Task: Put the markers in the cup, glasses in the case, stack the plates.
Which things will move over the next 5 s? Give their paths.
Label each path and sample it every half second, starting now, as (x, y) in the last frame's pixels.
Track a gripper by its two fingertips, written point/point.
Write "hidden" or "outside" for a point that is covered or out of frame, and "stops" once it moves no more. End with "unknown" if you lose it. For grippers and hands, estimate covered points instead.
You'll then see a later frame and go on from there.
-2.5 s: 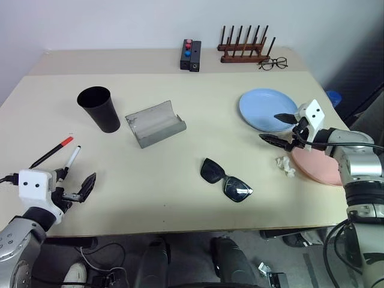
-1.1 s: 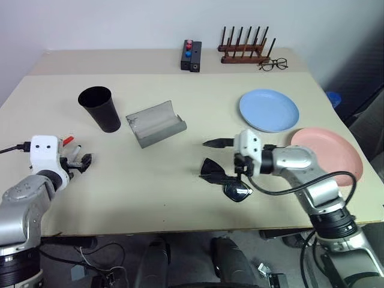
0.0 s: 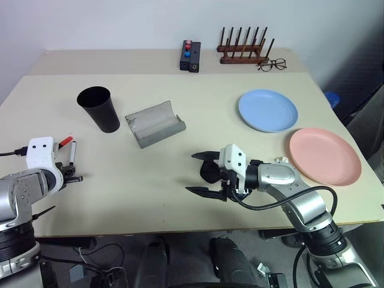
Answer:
white marker: (71, 160) (70, 95) (80, 61) (89, 65) hidden hidden hidden hidden hidden hidden hidden
black marker with red cap: (52, 152) (52, 152) (52, 152) (52, 152) (52, 152) (52, 152) (52, 152) (59, 155) (54, 155) (54, 155) (59, 133)
left gripper: (66, 165)/(73, 166) (69, 105)/(74, 107) (81, 74)/(85, 75) (90, 79)/(97, 80) (77, 87)/(94, 87) (13, 101)/(44, 101) (42, 147)/(68, 150) (41, 146)/(59, 152) (44, 141)/(64, 145) (45, 148)/(61, 149) (57, 136)/(62, 136)
right gripper: (191, 156)/(185, 188) (181, 122)/(168, 152) (168, 104)/(151, 134) (165, 108)/(149, 139) (165, 109)/(149, 140) (169, 109)/(152, 140) (168, 112)/(153, 143) (177, 123)/(164, 152) (175, 125)/(164, 157) (175, 125)/(164, 157) (176, 120)/(163, 151)

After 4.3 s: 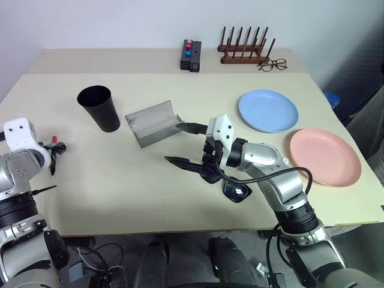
black marker with red cap: (54, 155) (55, 155) (65, 100) (76, 45) (83, 60) (93, 71) hidden hidden hidden (106, 107) (106, 107)
gray glasses case: (156, 124) (156, 124) (156, 124) (156, 124) (156, 124) (156, 124) (156, 124) (157, 127) (161, 134) (164, 142) (162, 165)
left gripper: (41, 143)/(64, 145) (51, 155)/(57, 156) (65, 106)/(71, 107) (80, 56)/(84, 57) (87, 71)/(91, 71) (91, 81)/(97, 80) (95, 69)/(110, 70) (126, 77)/(147, 86) (139, 111)/(152, 118) (152, 145)/(158, 150) (148, 179)/(150, 185)
right gripper: (175, 125)/(164, 157) (175, 125)/(164, 157) (176, 111)/(162, 141) (178, 96)/(160, 125) (178, 97)/(160, 126) (178, 97)/(160, 126) (178, 98)/(160, 127) (192, 107)/(177, 136) (215, 121)/(202, 149) (238, 134)/(227, 161) (238, 146)/(230, 175)

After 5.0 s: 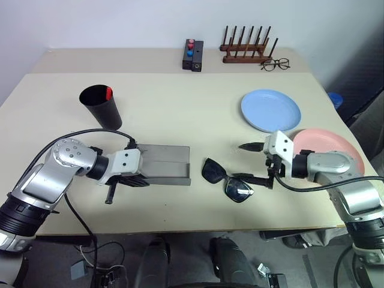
gray glasses case: (162, 165) (169, 166) (167, 163) (169, 163) (168, 163) (167, 163) (167, 163) (168, 165) (169, 165) (170, 165) (169, 168)
black sunglasses: (226, 180) (226, 180) (226, 180) (229, 179) (229, 175) (203, 168) (161, 159) (169, 165) stops
left gripper: (148, 179)/(150, 185) (158, 178)/(158, 191) (166, 158)/(169, 167) (168, 169)/(171, 179) (165, 165)/(169, 176) (141, 166)/(146, 175) (101, 170)/(109, 178) (111, 172)/(117, 180) (122, 152)/(127, 158) (135, 127)/(137, 130) (156, 138)/(157, 141)
right gripper: (238, 146)/(230, 175) (230, 160)/(224, 188) (225, 167)/(215, 193) (233, 172)/(229, 188) (233, 172)/(231, 184) (209, 167)/(208, 177) (169, 160)/(167, 169) (177, 161)/(176, 170) (184, 154)/(183, 160) (191, 145)/(191, 148) (205, 152)/(205, 154)

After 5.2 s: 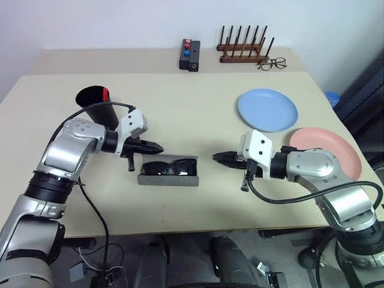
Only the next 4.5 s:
blue plate: (269, 110) (269, 110) (269, 110) (272, 101) (336, 138) (328, 154) (330, 154) (330, 154) (329, 154) (326, 153)
crumpled white tissue: hidden (286, 166) (286, 166) (286, 166) (286, 166) (286, 166) (286, 167) (294, 163) (320, 147) (317, 164)
left gripper: (163, 148)/(164, 151) (160, 171)/(161, 174) (166, 162)/(167, 165) (177, 160)/(178, 163) (177, 158)/(179, 160) (181, 160)/(182, 163) (181, 159)/(183, 161) (181, 153)/(183, 155) (172, 147)/(173, 150) (153, 145)/(155, 148)
right gripper: (212, 156)/(212, 158) (240, 131)/(239, 134) (253, 126)/(250, 132) (259, 124)/(256, 130) (325, 159)/(322, 163) (328, 152)/(316, 172) (287, 159)/(281, 175) (293, 160)/(291, 168) (315, 137)/(312, 145) (302, 121)/(293, 135)

